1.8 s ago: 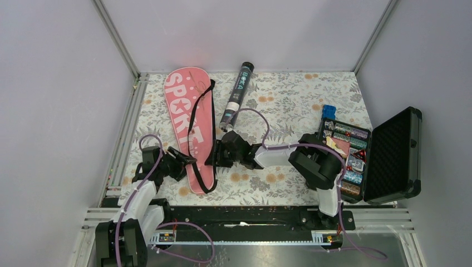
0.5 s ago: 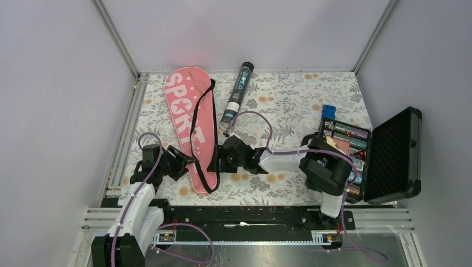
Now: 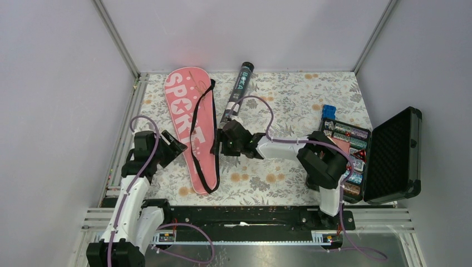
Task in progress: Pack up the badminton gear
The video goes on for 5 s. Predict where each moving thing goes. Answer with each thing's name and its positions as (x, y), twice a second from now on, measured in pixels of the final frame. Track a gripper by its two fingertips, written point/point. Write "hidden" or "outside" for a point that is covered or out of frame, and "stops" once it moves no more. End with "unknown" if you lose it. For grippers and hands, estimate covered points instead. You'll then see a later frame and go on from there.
pink racket bag: (192, 123) (192, 123) (203, 124) (206, 130) (195, 148) (192, 147) (195, 145) (197, 145) (198, 145) (205, 148) (212, 153)
robot's left gripper: (176, 156)/(185, 146) (173, 153)/(186, 145) (167, 143)/(181, 134) (150, 117)/(166, 102) (139, 121)/(152, 102) (115, 126)/(128, 103) (119, 131)/(130, 109) (131, 130)/(140, 112) (139, 117)/(140, 114) (141, 113)/(141, 113) (146, 120)/(146, 119)
robot's right gripper: (211, 151)/(225, 152) (206, 150)/(210, 150) (217, 146)/(217, 146) (237, 155)/(237, 155) (236, 157)/(236, 157) (243, 156)/(243, 156) (249, 154)/(249, 154) (251, 153)/(251, 153) (251, 154)/(251, 154) (241, 161)/(245, 155) (201, 141)/(209, 127)

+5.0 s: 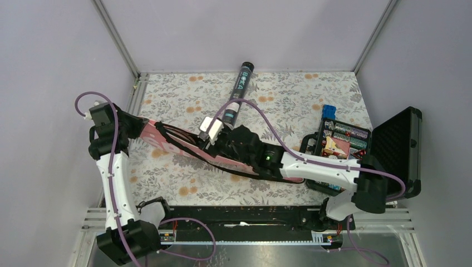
robot's right gripper: (199, 142)/(207, 128) (188, 166)/(192, 154) (180, 165)/(187, 152) (175, 147)/(175, 147) (175, 150)/(182, 138) (181, 152)/(182, 150) (173, 141)/(173, 141) (180, 124)/(180, 124) (176, 158)/(177, 154) (184, 145)/(190, 135) (168, 123)/(175, 120)

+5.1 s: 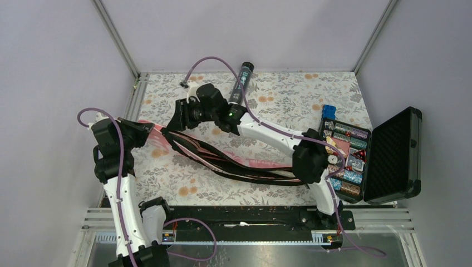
pink racket bag: (221, 159) (221, 159) (221, 159) (221, 159) (221, 160) (218, 158) (212, 153) (207, 148) (204, 148) stops
robot's left gripper: (152, 124)/(153, 124) (153, 125)/(153, 125) (153, 126)/(153, 125) (153, 125)/(153, 125) (151, 128)/(151, 127) (146, 129)/(146, 129) (141, 129)/(141, 129) (132, 131)/(132, 130) (122, 133)/(123, 133) (121, 133)/(121, 133) (122, 126)/(122, 125)
robot's right gripper: (168, 127)/(175, 124) (165, 128)/(170, 128) (164, 127)/(167, 127) (164, 127)/(166, 127) (167, 128)/(167, 128) (190, 135)/(190, 135) (233, 140)/(233, 140) (271, 139)/(271, 139) (294, 143)/(294, 143) (294, 147)/(294, 147) (287, 141)/(299, 143)

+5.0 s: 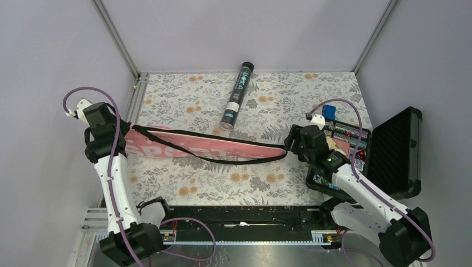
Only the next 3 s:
pink racket bag: (201, 147) (209, 143) (209, 149) stops
robot's left gripper: (122, 125)/(122, 124) (137, 112)/(138, 112) (134, 118)/(136, 116) (135, 135)/(144, 123) (154, 116)/(168, 104) (182, 110)/(197, 113) unknown
robot's right gripper: (285, 140)/(298, 142) (265, 135)/(275, 135) (265, 146)/(276, 145) (267, 142)/(282, 141) (280, 125)/(301, 126) (300, 117)/(321, 119) unknown

